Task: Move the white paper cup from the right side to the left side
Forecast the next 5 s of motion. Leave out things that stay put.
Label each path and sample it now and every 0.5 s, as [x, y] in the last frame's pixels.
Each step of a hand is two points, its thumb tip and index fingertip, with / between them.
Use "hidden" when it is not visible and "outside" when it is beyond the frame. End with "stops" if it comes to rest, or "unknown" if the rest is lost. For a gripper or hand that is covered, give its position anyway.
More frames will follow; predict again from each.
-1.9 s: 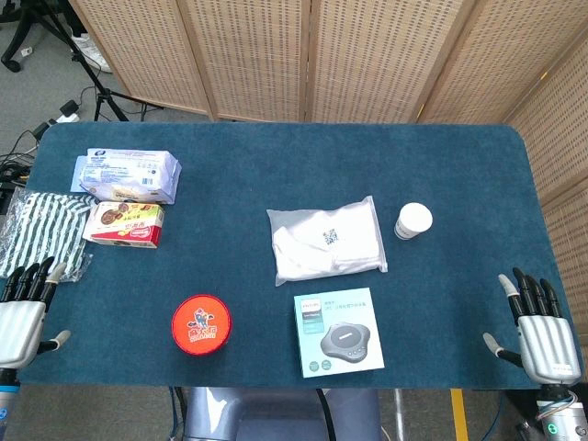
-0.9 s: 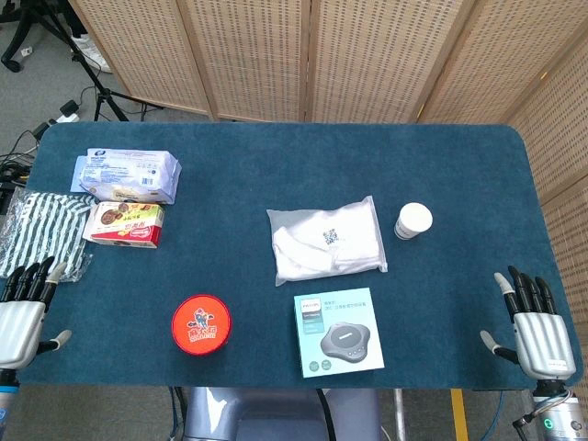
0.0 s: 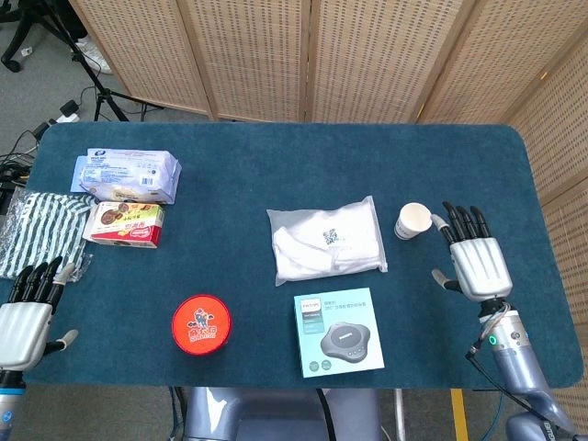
white paper cup: [413, 220] [413, 220] [413, 220] [413, 220] [413, 220] [412, 223] [402, 220] [362, 218] [301, 233] [247, 260] [251, 266]
left robot hand: [76, 333]/[73, 265] [79, 328]/[76, 261] [81, 326]/[78, 259] [82, 327]/[80, 259] [82, 328]/[81, 258] [83, 329]/[81, 259] [84, 329]/[82, 261] [88, 335]/[90, 267] [90, 340]/[95, 272] [91, 344]/[97, 275] [92, 345]/[99, 277]
right robot hand: [435, 272]/[434, 217] [419, 253]/[418, 201] [415, 247]/[416, 200] [411, 243]/[412, 197] [414, 241]/[415, 197] [413, 240]/[415, 200] [404, 238]/[404, 197] [368, 239]/[361, 194] [310, 255]/[296, 209] [256, 279]/[240, 236] [260, 285]/[243, 242]

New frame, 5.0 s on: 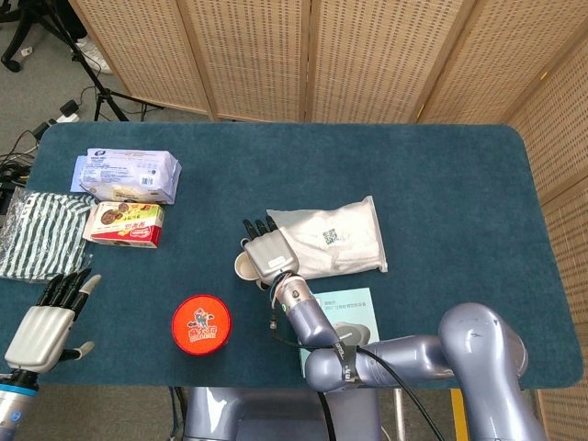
left robot hand: [92, 345]/[99, 277] [93, 345]/[100, 277] [94, 346]/[102, 278] [92, 345]/[100, 277] [97, 337]/[103, 270] [118, 325]/[126, 258] [146, 307]/[155, 240] [179, 290]/[192, 221] [219, 283]/[236, 217] [246, 294]/[268, 232] [244, 296]/[267, 238]
right robot hand: [260, 285]/[243, 242] [264, 291]/[248, 249] [269, 298]/[248, 244] [299, 277]/[278, 226] [383, 264]/[373, 200] [440, 295]/[444, 232] [472, 310]/[487, 249] [483, 307]/[505, 247] [493, 304]/[521, 244] [503, 303]/[536, 243] [509, 304]/[544, 243]

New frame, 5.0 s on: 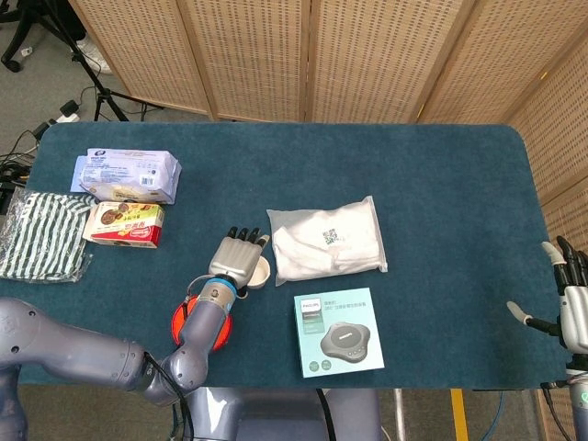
white paper cup: [253, 271] [253, 271] [253, 271] [248, 267] [196, 242] [168, 229] [146, 231] [115, 238] [91, 247] [98, 253] [103, 253]
left robot hand: [244, 296]/[267, 238] [243, 296]/[262, 246] [242, 293]/[259, 247] [236, 289]/[252, 243] [185, 266]/[195, 217] [157, 251]/[164, 205] [134, 253]/[141, 206] [101, 261]/[111, 213] [78, 268]/[85, 223] [86, 273]/[93, 229] [92, 273]/[97, 229]
right robot hand: [509, 304]/[544, 243] [511, 303]/[547, 243] [509, 304]/[544, 243] [508, 304]/[543, 244] [507, 305]/[541, 245] [503, 305]/[536, 245] [503, 305]/[536, 245] [503, 305]/[534, 246] stops

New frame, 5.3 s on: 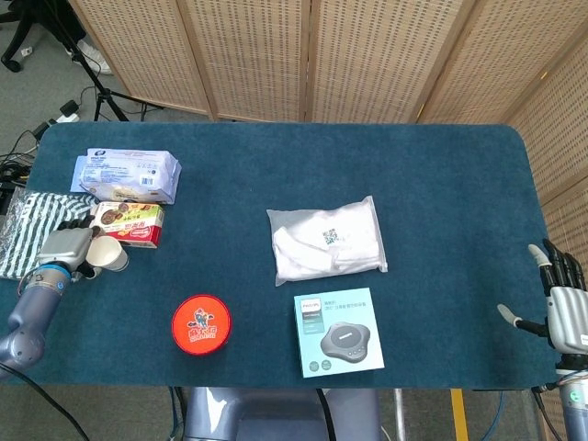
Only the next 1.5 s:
left robot hand: [96, 274]/[99, 230] [102, 269]/[104, 214] [104, 265]/[103, 200] [100, 270]/[95, 199]
right robot hand: [500, 306]/[531, 246] [500, 306]/[532, 246] [495, 309]/[522, 249] [487, 313]/[508, 253]

